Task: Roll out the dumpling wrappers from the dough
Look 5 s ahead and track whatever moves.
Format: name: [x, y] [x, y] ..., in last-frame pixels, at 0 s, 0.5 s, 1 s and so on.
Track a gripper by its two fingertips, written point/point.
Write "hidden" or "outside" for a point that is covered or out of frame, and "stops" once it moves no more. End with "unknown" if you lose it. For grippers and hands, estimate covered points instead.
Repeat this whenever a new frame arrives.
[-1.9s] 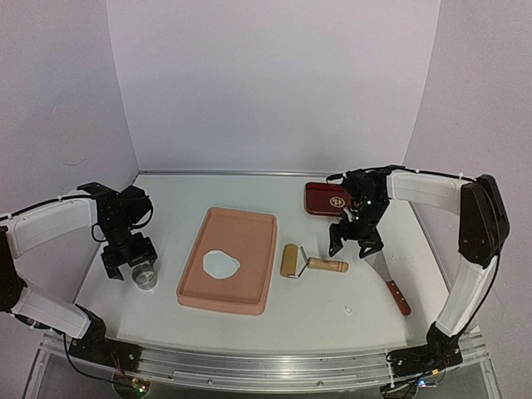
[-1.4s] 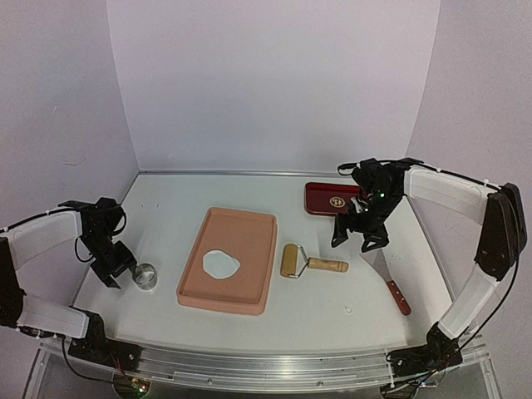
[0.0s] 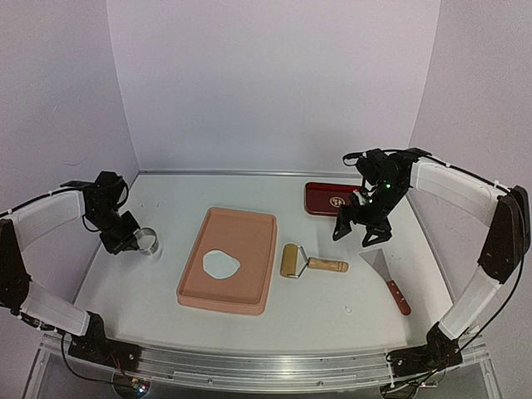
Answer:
metal ring cutter: [146, 241] [209, 233] [216, 240] [222, 246] [220, 252] [218, 258] stops
left gripper: [136, 249]/[140, 246] [198, 237]/[201, 234] [205, 243]/[208, 240] [210, 249]/[213, 246] [208, 254]/[211, 252] [206, 259]/[209, 257] [207, 263]/[210, 260] [196, 262]/[213, 260] [203, 252]/[210, 250] stops
right gripper: [334, 240]/[363, 246] [335, 234]/[364, 244] [319, 237]/[347, 247] [307, 240]/[335, 250] [308, 242]/[336, 252] [309, 244]/[337, 254] [309, 244]/[337, 254] [307, 244]/[335, 254] [268, 236]/[283, 242] [246, 237]/[255, 242] [235, 244]/[242, 248]

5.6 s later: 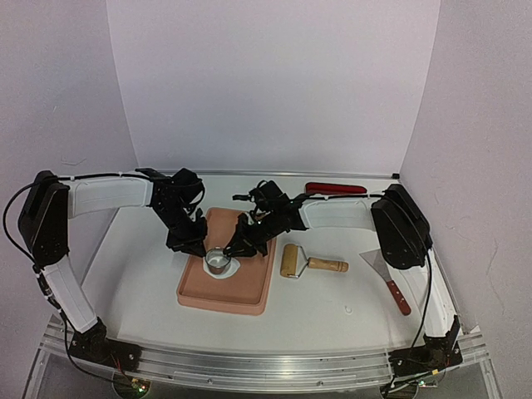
left gripper: [203, 257]/[206, 254] [204, 261]/[207, 258] [204, 263]/[207, 260] [205, 263]/[208, 261] [206, 263]/[209, 261] [208, 264]/[210, 261] [209, 264]/[211, 262] [207, 263]/[211, 260] [196, 259]/[207, 257] [189, 254]/[203, 251] [188, 247]/[201, 244]
right gripper: [224, 253]/[228, 256] [223, 253]/[227, 257] [222, 255]/[226, 259] [222, 256]/[226, 260] [221, 259]/[225, 262] [222, 259]/[226, 263] [223, 259]/[227, 262] [222, 255]/[226, 259] [220, 242]/[227, 247] [222, 234]/[231, 240] [226, 236]/[236, 240]

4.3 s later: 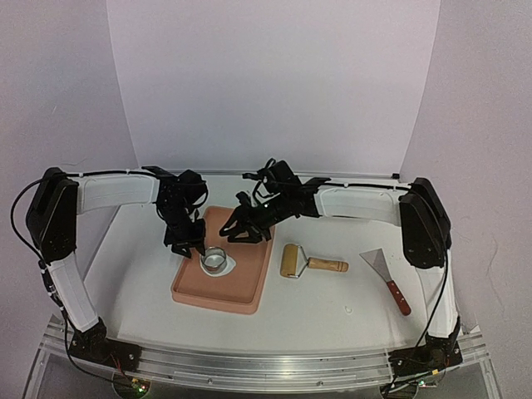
left gripper: [190, 258]/[205, 255] [188, 250]/[202, 246] [190, 247]/[203, 244] [193, 251]/[203, 248] [194, 254]/[204, 252] [195, 257]/[204, 255] [197, 259]/[204, 256] [199, 259]/[204, 257] stops
right gripper: [219, 234]/[228, 241] [224, 234]/[235, 239] [223, 243]/[233, 247] [222, 250]/[230, 252] [222, 254]/[229, 257] stops

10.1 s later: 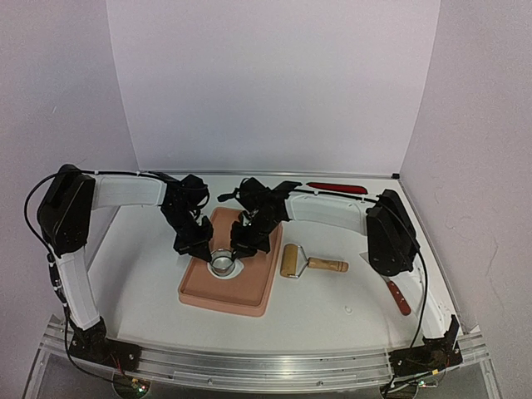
right gripper: [230, 256]/[234, 259] [232, 257]/[235, 259] [230, 258]/[234, 260] [230, 258]/[234, 260] [231, 257]/[234, 259] [231, 258]/[234, 261] [230, 259]/[234, 262] [230, 258]/[234, 261] [232, 258]/[235, 261] [229, 263]/[235, 266] [236, 248]/[246, 251]

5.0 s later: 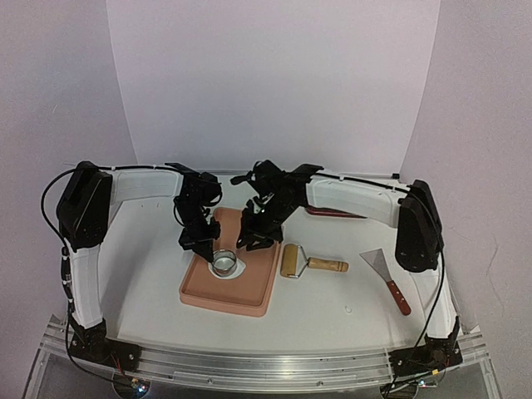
white dough: [226, 266] [226, 266] [226, 266] [226, 266] [226, 266] [228, 266] [232, 263] [238, 260] [249, 254] [263, 246] [257, 245]
right gripper: [237, 247]/[247, 250] [244, 255]/[254, 259] [241, 266]/[251, 268] [235, 265]/[243, 268] [238, 267]/[242, 269] [243, 268]/[246, 271] [254, 259]/[257, 261] [268, 250]/[272, 252] [288, 237]/[291, 239] [306, 219]/[309, 222] [290, 212]/[293, 214]

